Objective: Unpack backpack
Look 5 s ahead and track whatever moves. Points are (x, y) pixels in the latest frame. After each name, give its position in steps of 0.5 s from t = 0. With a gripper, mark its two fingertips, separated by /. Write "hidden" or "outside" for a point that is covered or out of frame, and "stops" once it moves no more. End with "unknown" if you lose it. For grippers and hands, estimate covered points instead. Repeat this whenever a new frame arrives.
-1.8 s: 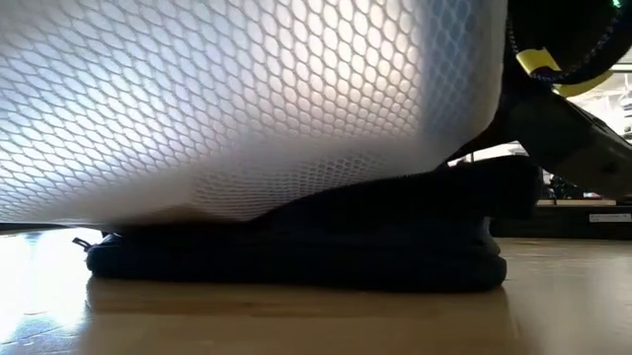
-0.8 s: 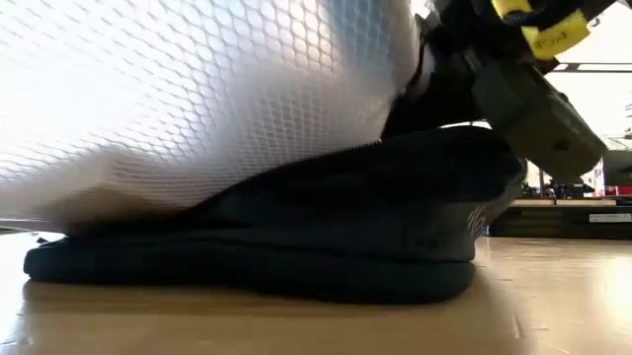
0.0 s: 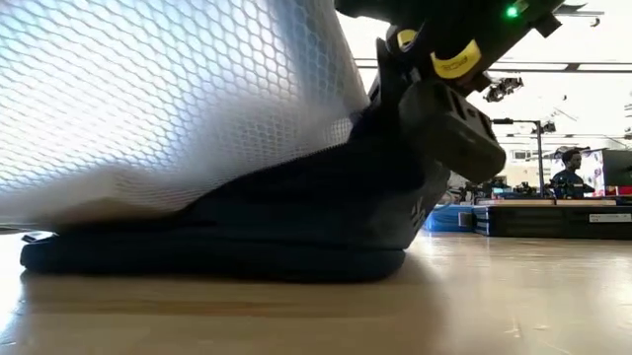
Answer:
dark navy backpack: (249, 213) (247, 215) (245, 215) (243, 215) (239, 214) (235, 213) (202, 217) (178, 209) (161, 209) (148, 209) (148, 211)
white mesh zip pouch with blue trim: (158, 79) (156, 81) (154, 81) (152, 81) (151, 82) (150, 84) (109, 84) (84, 113) (87, 111) (92, 110) (104, 120)
robot's left gripper: (278, 86)/(274, 91) (298, 134)/(283, 152) (291, 147)/(276, 166) (290, 138)/(272, 160) (294, 146)/(279, 171) (293, 159)/(292, 161) (294, 110)/(294, 110) (282, 75)/(282, 75) (258, 78)/(258, 78) (218, 48)/(218, 48) (183, 7)/(183, 7)
robot's right gripper: (352, 140)/(352, 140) (352, 139)/(352, 139) (352, 143)/(352, 143) (350, 141)/(350, 141) (348, 144)/(348, 144) (348, 144)/(348, 144) (297, 120)/(297, 120) (246, 110)/(246, 110) (217, 96)/(217, 96) (252, 141)/(252, 141) (269, 160)/(272, 149)

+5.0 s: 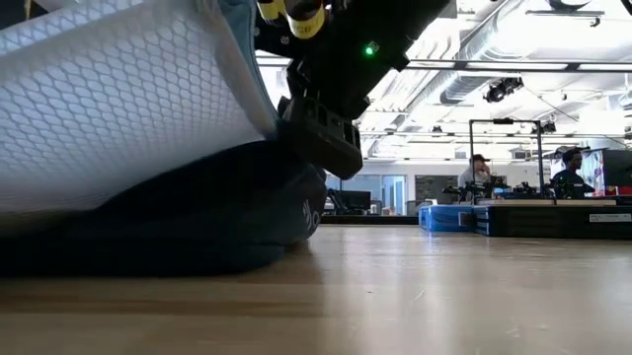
dark navy backpack: (148, 211) (148, 213) (153, 218) (246, 215) (305, 210) (315, 213) (326, 213) (307, 208) (279, 208) (251, 209) (257, 208)
white mesh zip pouch with blue trim: (104, 120) (109, 127) (132, 138) (239, 189) (292, 218) (311, 231) (316, 235) (308, 217) (282, 205) (252, 195) (260, 148)
robot's left gripper: (183, 7)/(183, 7) (81, 39)/(71, 38) outside outside outside (65, 233)/(47, 237) (84, 229)/(68, 233) (136, 212)/(127, 214) (166, 201)/(161, 205) (161, 146)/(158, 149) (108, 121)/(98, 121)
robot's right gripper: (269, 160)/(272, 149) (330, 100)/(329, 77) outside (221, 141)/(237, 144) outside/(421, 15) outside outside (477, 212)/(373, 128) (320, 169)/(304, 131) (302, 211)/(295, 187) (288, 89)/(288, 89)

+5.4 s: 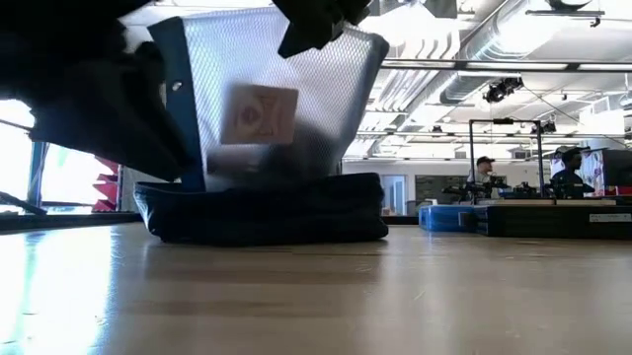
dark navy backpack: (262, 207) (281, 206) (301, 205) (303, 201) (306, 193) (303, 200) (344, 202) (364, 198) (355, 189) (339, 179) (374, 193)
white mesh zip pouch with blue trim: (267, 110) (282, 117) (298, 124) (297, 119) (292, 110) (292, 112) (317, 117) (324, 131) (308, 148) (295, 145) (322, 163)
robot's left gripper: (192, 163)/(184, 169) (249, 170)/(245, 186) (250, 217)/(248, 224) (243, 214)/(243, 214) (236, 124)/(235, 124) (281, 106)/(269, 125) (287, 150)/(284, 168) (274, 224)/(273, 225) (265, 134)/(265, 134) (251, 71)/(251, 71) (214, 13)/(214, 13)
robot's right gripper: (282, 52)/(282, 52) (279, 52)/(279, 52) (279, 54)/(279, 54) (283, 59)/(283, 59) (285, 49)/(285, 49) (283, 51)/(283, 51) (283, 54)/(283, 54) (286, 58)/(286, 58) (290, 110)/(290, 110) (294, 168)/(294, 168) (308, 180)/(308, 180)

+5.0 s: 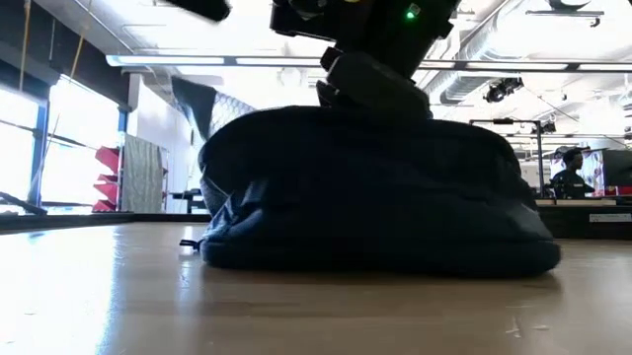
dark navy backpack: (373, 193) (384, 195) (407, 194) (423, 193) (426, 190) (394, 180) (349, 168) (309, 140) (273, 120) (244, 118) (225, 121)
white mesh zip pouch with blue trim: (321, 163) (330, 163) (354, 157) (370, 153) (372, 148) (356, 137) (332, 124) (299, 100) (270, 89) (255, 90) (245, 101)
robot's left gripper: (223, 3)/(223, 3) (163, 150)/(158, 154) (164, 230)/(120, 241) (167, 163)/(165, 164) (259, 149)/(217, 167) (242, 213)/(234, 217) (185, 109)/(185, 109) outside outside outside outside
robot's right gripper: (307, 179)/(307, 179) (314, 180)/(314, 180) (336, 188)/(336, 188) (343, 190)/(343, 190) (338, 189)/(338, 189) (338, 189)/(338, 189) (307, 171)/(307, 171) (295, 159)/(295, 159) (264, 156)/(264, 156) (221, 135)/(225, 136) (244, 16)/(238, 56)

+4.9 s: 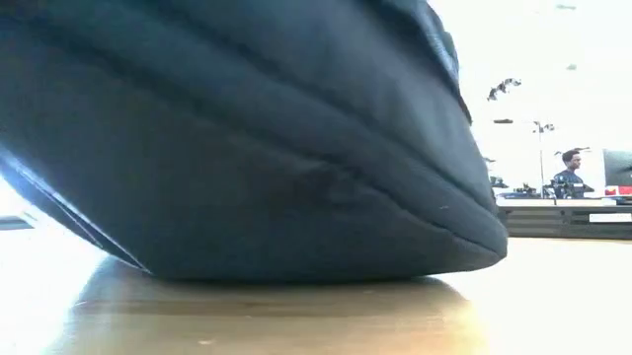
dark navy backpack: (227, 118) (203, 140) (167, 162) (129, 164) (107, 162) (114, 166) (141, 160) (167, 155) (178, 153) stops
white mesh zip pouch with blue trim: (247, 99) (229, 116) (199, 134) (159, 141) (134, 140) (138, 142) (163, 141) (188, 139) (197, 138) stops
robot's left gripper: outside outside outside outside outside outside outside/(87, 9) outside outside outside outside
robot's right gripper: (230, 43)/(228, 74) (458, 30)/(394, 66) (379, 163)/(346, 138) (375, 143)/(362, 131) (259, 168)/(243, 153) (223, 204)/(222, 201) (292, 171)/(292, 171) (271, 166)/(271, 166) stops

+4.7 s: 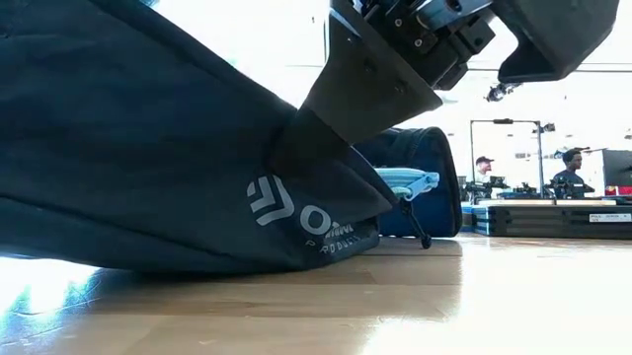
dark navy backpack: (178, 153) (178, 153) (183, 187) (177, 182) (175, 177) (186, 176) (197, 176) (173, 160) (178, 177) (177, 177) (188, 179)
white mesh zip pouch with blue trim: (197, 138) (197, 138) (202, 166) (200, 164) (199, 163) (208, 163) (217, 163) (183, 146) (188, 166) stops
robot's left gripper: outside outside outside outside outside (7, 200)/(7, 200) outside outside outside outside (186, 29)/(186, 29)
robot's right gripper: (275, 168)/(275, 168) (274, 169)/(274, 169) (275, 171)/(275, 171) (280, 173)/(281, 173) (276, 170)/(276, 170) (265, 153)/(265, 153) (259, 147)/(259, 147) (191, 106)/(195, 106) outside (413, 91)/(374, 51) (351, 160)/(348, 154)

